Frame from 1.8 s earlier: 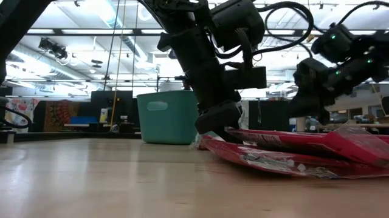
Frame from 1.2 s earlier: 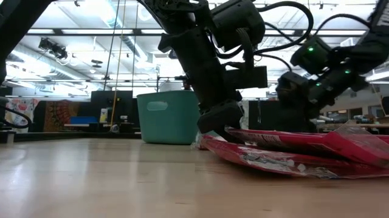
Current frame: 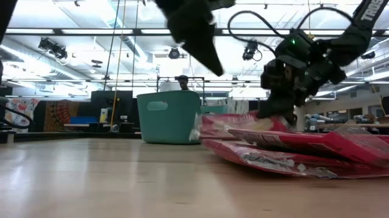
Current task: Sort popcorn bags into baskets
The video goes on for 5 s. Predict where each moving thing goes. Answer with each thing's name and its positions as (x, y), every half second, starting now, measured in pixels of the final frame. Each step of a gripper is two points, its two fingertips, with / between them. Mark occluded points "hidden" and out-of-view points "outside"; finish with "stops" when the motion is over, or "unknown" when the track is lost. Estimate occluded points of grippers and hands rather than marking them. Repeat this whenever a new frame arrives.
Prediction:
red popcorn bag: (242, 128) (231, 81) (212, 62) (198, 91) (184, 106) hidden hidden hidden hidden hidden hidden
robot's left gripper: (223, 75)/(224, 76) (182, 57)/(181, 55) (156, 45)/(154, 42) (147, 38)/(144, 35) (153, 44)/(152, 41) (154, 44)/(152, 41) (154, 46)/(154, 44) (137, 52)/(136, 49) (121, 63)/(116, 60) (123, 62)/(119, 59) (128, 50)/(124, 46)
robot's right gripper: (256, 115)/(256, 117) (244, 66)/(244, 67) (226, 48)/(225, 49) (206, 76)/(206, 76) (192, 92)/(191, 91) (193, 102)/(192, 99) (190, 82)/(190, 80) (206, 73)/(205, 73) (233, 74)/(231, 74) (254, 77)/(248, 81) (278, 91)/(268, 99)

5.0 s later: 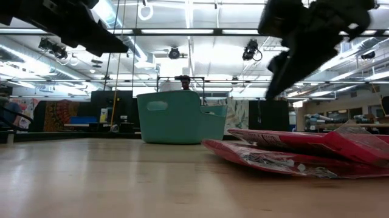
red popcorn bag: hidden hidden hidden (322, 137) (322, 137) (322, 137) (312, 134) (290, 130) (272, 128) (255, 126) (249, 123)
red popcorn bag: (317, 145) (317, 145) (317, 145) (290, 142) (272, 141) (272, 141) (272, 143) (272, 146) (274, 146) stops
red popcorn bag: (299, 159) (299, 159) (299, 159) (272, 160) (253, 161) stops
robot's left gripper: (128, 50)/(124, 46) (132, 42)/(128, 37) (138, 46)/(135, 43) (140, 42)/(137, 39) (139, 41)/(136, 37) (144, 57)/(141, 54) (144, 58)/(141, 55) (144, 58)/(141, 55) (145, 59)/(142, 56) (180, 76)/(177, 78) (208, 101)/(208, 113)
robot's right gripper: (278, 91)/(268, 99) (350, 125)/(337, 125) outside (345, 147)/(341, 146) (271, 105)/(269, 107) (271, 131)/(267, 126) (281, 153)/(271, 138) (284, 156)/(279, 148) (283, 135)/(283, 135) (275, 109)/(275, 109) (272, 106)/(271, 106)

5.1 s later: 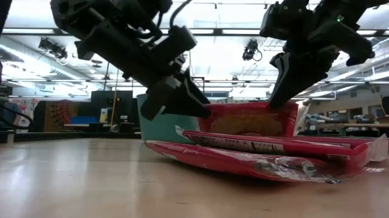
red popcorn bag: (248, 123) (244, 114) (221, 71) hidden hidden hidden hidden hidden hidden hidden hidden
robot's left gripper: (210, 104)/(211, 115) (208, 114)/(208, 114) (197, 63)/(198, 63) (183, 73)/(184, 72) (176, 91)/(179, 90) (187, 72)/(189, 70) (207, 49)/(204, 46) (219, 81)/(216, 80) (224, 75)/(222, 74) (222, 79)/(220, 78) (220, 82)/(218, 81)
robot's right gripper: (271, 105)/(271, 105) (265, 91)/(264, 91) (289, 55)/(290, 53) (295, 52)/(296, 50) (296, 50)/(296, 49) (296, 55)/(296, 55) (332, 88)/(325, 92) outside outside outside/(383, 132) outside

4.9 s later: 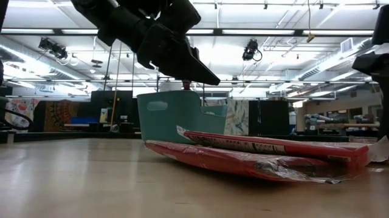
red popcorn bag: (322, 147) (319, 145) (313, 122) (305, 116) (290, 98) (269, 83) (227, 78) (205, 66) (190, 95) hidden hidden
robot's left gripper: (220, 82)/(218, 81) (220, 81)/(218, 81) (236, 82)/(234, 85) (244, 104)/(243, 118) (239, 115)/(238, 124) (231, 106)/(231, 107) (211, 54)/(212, 54) (191, 54)/(192, 55) (184, 84)/(185, 85) (188, 79)/(192, 84) (191, 70)/(194, 73)
robot's right gripper: outside/(385, 152) outside (346, 93)/(346, 93) (323, 89)/(322, 89) (296, 50)/(295, 50) (307, 39)/(304, 41) (328, 45)/(326, 47) (325, 62)/(323, 62) (326, 70)/(324, 69) (323, 70)/(322, 70) (353, 115)/(353, 113)

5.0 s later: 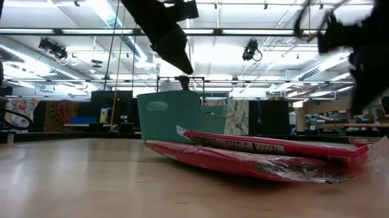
red popcorn bag: (382, 145) (382, 145) (383, 147) (365, 135) (313, 113) (253, 88) (218, 73) hidden hidden hidden hidden
robot's left gripper: (191, 70)/(194, 73) (189, 67)/(191, 72) (189, 67)/(191, 71) (192, 71)/(192, 73) (184, 70)/(179, 71) (150, 79)/(144, 80) (141, 33)/(138, 26) (147, 20)/(147, 10) (148, 25)/(148, 17) stops
robot's right gripper: (353, 115)/(353, 113) outside outside (386, 141)/(386, 141) (295, 84)/(295, 83) (237, 69)/(237, 69) (201, 51)/(201, 51) (183, 85)/(183, 85) (185, 90)/(184, 85) (191, 76)/(191, 69) (193, 43)/(194, 43)

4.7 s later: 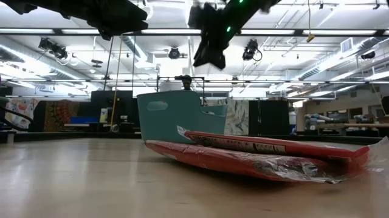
red popcorn bag: (277, 147) (277, 147) (277, 147) (293, 147) (308, 147) (311, 147) (313, 147) (305, 141) (295, 133) (266, 108) (231, 92)
robot's left gripper: (148, 25)/(148, 16) (148, 25)/(148, 16) (147, 29)/(144, 22) (155, 14)/(151, 9) (158, 22)/(156, 17) (158, 22)/(156, 17) (157, 23)/(156, 18) (157, 23)/(156, 18) (157, 23)/(156, 19) (155, 36)/(154, 27) (151, 49)/(151, 38)
robot's right gripper: (195, 66)/(196, 60) (192, 27)/(192, 32) (227, 52)/(224, 63) (280, 150)/(272, 149) (309, 140)/(303, 134) (281, 140)/(281, 134) (286, 152)/(287, 141) (292, 157)/(291, 149) (286, 147)/(285, 146) (244, 89)/(244, 89) (225, 71)/(225, 71)

